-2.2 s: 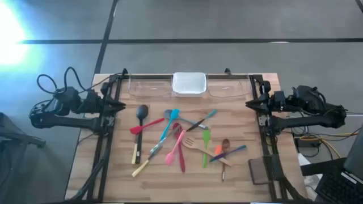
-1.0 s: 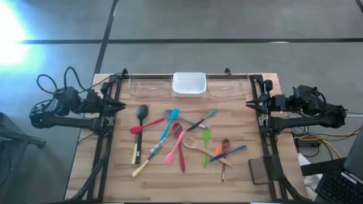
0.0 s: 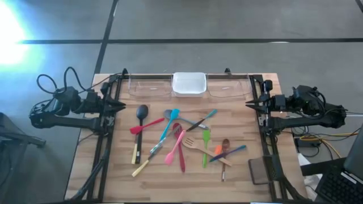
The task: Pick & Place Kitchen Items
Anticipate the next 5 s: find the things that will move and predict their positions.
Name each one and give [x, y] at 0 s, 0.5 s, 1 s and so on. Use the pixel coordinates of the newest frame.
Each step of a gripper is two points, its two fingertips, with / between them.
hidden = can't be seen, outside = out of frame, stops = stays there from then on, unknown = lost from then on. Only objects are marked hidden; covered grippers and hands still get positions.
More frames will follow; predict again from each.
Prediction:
robot's right gripper: [245, 106]/[244, 104] [245, 106]/[244, 104] [245, 106]/[244, 104] [244, 105]/[244, 103] [229, 107]/[229, 106] [231, 123]/[231, 122] [233, 136]/[233, 135] [232, 145]/[233, 143] [233, 152]/[235, 145] [230, 156]/[232, 149] [230, 157]/[232, 151]

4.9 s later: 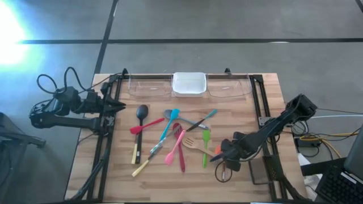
iridescent metal knife: [228, 154] [227, 151] [227, 150] [225, 139] [223, 129] [222, 114] [228, 88] [230, 82] [227, 83] [225, 82] [224, 84]
robot's right gripper: [231, 156]/[232, 151] [229, 154]/[230, 149] [230, 153]/[231, 149] [230, 152]/[231, 151] [230, 146]/[231, 145] [225, 116]/[225, 115] [233, 86]/[234, 85] [233, 87]/[233, 86] [229, 86]/[229, 86] [228, 84]/[228, 84] [227, 87]/[227, 86]

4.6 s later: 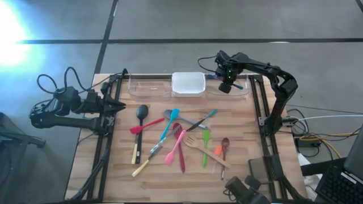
iridescent metal knife: [225, 82] [224, 85] [224, 88] stops
robot's right gripper: [227, 84]/[227, 84] [227, 88]/[227, 88] [226, 92]/[227, 91] [226, 90]/[227, 87] [229, 86]/[231, 83] [227, 86]/[229, 84] [215, 110]/[215, 108] [215, 125]/[215, 122] [211, 135]/[212, 131] [211, 151]/[214, 145] [209, 156]/[212, 149]

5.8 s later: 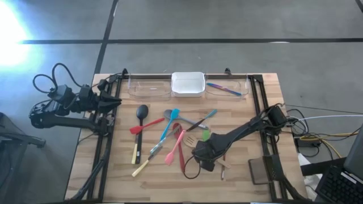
wooden slotted spoon: [205, 151] [203, 134] [201, 118] [198, 103] [188, 99] [185, 100] [181, 99] [176, 96] [164, 81] [158, 74] [153, 74]
robot's left gripper: [132, 103]/[132, 105] [132, 103]/[132, 105] [143, 104]/[143, 106] [160, 102]/[161, 107] [182, 95]/[183, 105] [190, 93]/[193, 102] [191, 94]/[192, 97] [187, 96]/[188, 99] [166, 74]/[168, 77] [160, 68]/[161, 70] [155, 73]/[156, 75]
robot's right gripper: [210, 156]/[211, 152] [217, 149]/[217, 147] [210, 120]/[212, 118] [197, 107]/[198, 104] [187, 102]/[188, 100] [185, 103]/[186, 100] [184, 104]/[186, 101] [191, 109]/[194, 100] [205, 112]/[209, 105] stops

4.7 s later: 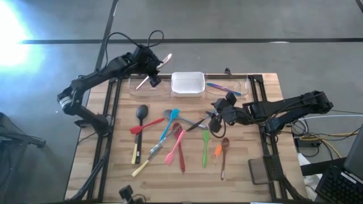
wooden slotted spoon: [155, 71] [154, 76] [155, 80] stops
robot's left gripper: [157, 70]/[159, 72] [154, 76]/[156, 77] [158, 81]/[159, 82] [158, 81]/[159, 83] [155, 76]/[159, 83] [149, 70]/[154, 77] [150, 96]/[153, 104] [146, 111]/[148, 120] [141, 116]/[142, 125] [146, 120]/[146, 129] [144, 123]/[145, 132]

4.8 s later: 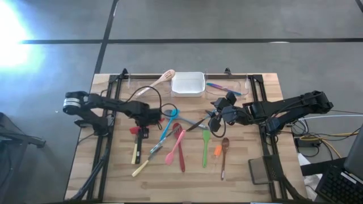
red silicone spatula: [146, 126] [146, 126] [152, 121] [157, 116] [168, 106] [184, 79] [188, 76] [188, 77] stops
robot's left gripper: [145, 122]/[145, 131] [145, 124]/[146, 131] [147, 127]/[147, 128] [146, 123]/[146, 124] [167, 106]/[167, 107] [185, 78]/[186, 79] [190, 75]/[190, 76] [188, 77]/[188, 78] stops
robot's right gripper: [206, 110]/[211, 104] [206, 111]/[211, 104] [206, 112]/[211, 105] [206, 112]/[211, 105] [208, 112]/[213, 105] [217, 108]/[223, 102] stops

